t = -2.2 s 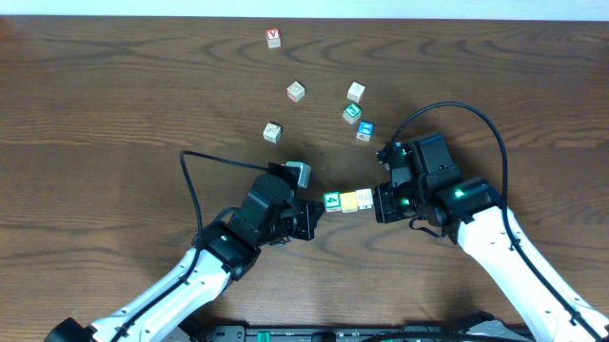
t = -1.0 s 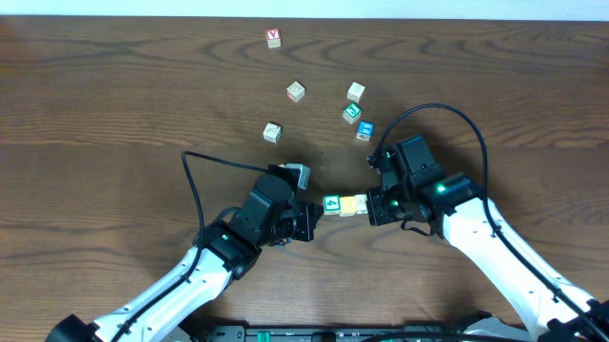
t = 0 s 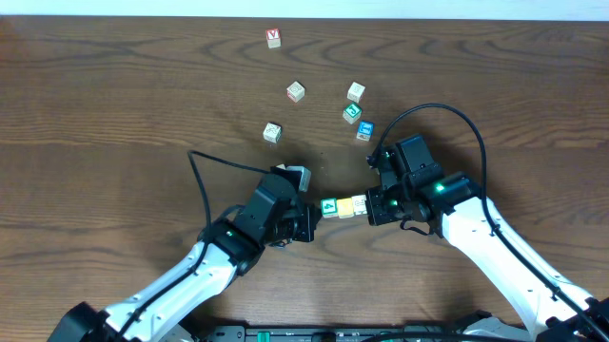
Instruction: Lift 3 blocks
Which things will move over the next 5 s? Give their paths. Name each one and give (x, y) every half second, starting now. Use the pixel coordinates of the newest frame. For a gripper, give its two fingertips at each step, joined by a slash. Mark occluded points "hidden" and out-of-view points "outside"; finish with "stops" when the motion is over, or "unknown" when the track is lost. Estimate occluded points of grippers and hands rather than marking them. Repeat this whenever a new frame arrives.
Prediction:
green number 4 block: (329, 208) (327, 209) (328, 210) (325, 213) (326, 213) (327, 214) (328, 218) (330, 220) stops
yellow block: (344, 208) (342, 208) (343, 210) (340, 212) (341, 212) (342, 214) (343, 219) stops
white picture block: (360, 204) (357, 205) (357, 207) (354, 208) (355, 210) (356, 212) (357, 217) (359, 220) stops
robot's left gripper: (321, 212)/(322, 212) (320, 214)/(321, 214) (319, 215)/(320, 215) (318, 217)/(319, 217) (318, 217)/(319, 217) (319, 218)/(320, 218) (320, 221)/(321, 222) (321, 227)/(322, 227) (322, 225)/(324, 225) (313, 216)/(316, 216) (268, 162)/(280, 163)
robot's right gripper: (368, 205)/(368, 205) (367, 204)/(367, 204) (365, 207)/(365, 207) (363, 208)/(363, 208) (363, 210)/(363, 210) (364, 213)/(364, 213) (365, 218)/(365, 218) (366, 221)/(366, 221) (371, 221)/(371, 221) (376, 212)/(378, 212) (370, 174)/(399, 172)

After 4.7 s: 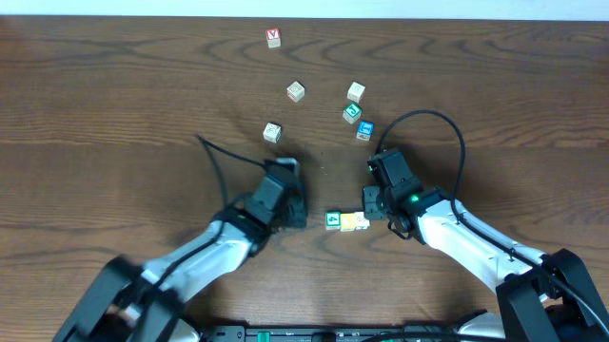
robot's left gripper: (296, 197)/(301, 198) (253, 157)/(279, 159) (248, 155)/(281, 158) (234, 122)/(271, 126) (171, 142)/(213, 142) (144, 186)/(181, 178) (143, 201)/(177, 189) (148, 199)/(182, 189) stops
robot's right gripper: (373, 194)/(381, 194) (371, 160)/(416, 159) (375, 157)/(420, 157) (376, 157)/(421, 157) (376, 156)/(421, 156) (376, 156)/(421, 156) (376, 156)/(421, 156) (376, 156)/(421, 156) (377, 158)/(422, 158) (425, 147)/(480, 155) (477, 148)/(534, 164)

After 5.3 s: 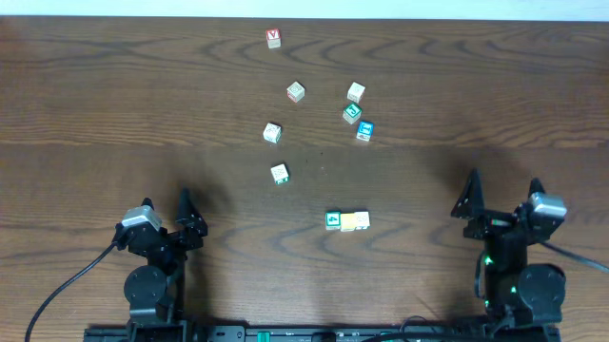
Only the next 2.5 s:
robot's right gripper: (475, 170)/(531, 180) (473, 184)/(529, 194) (463, 192)/(515, 202) stops

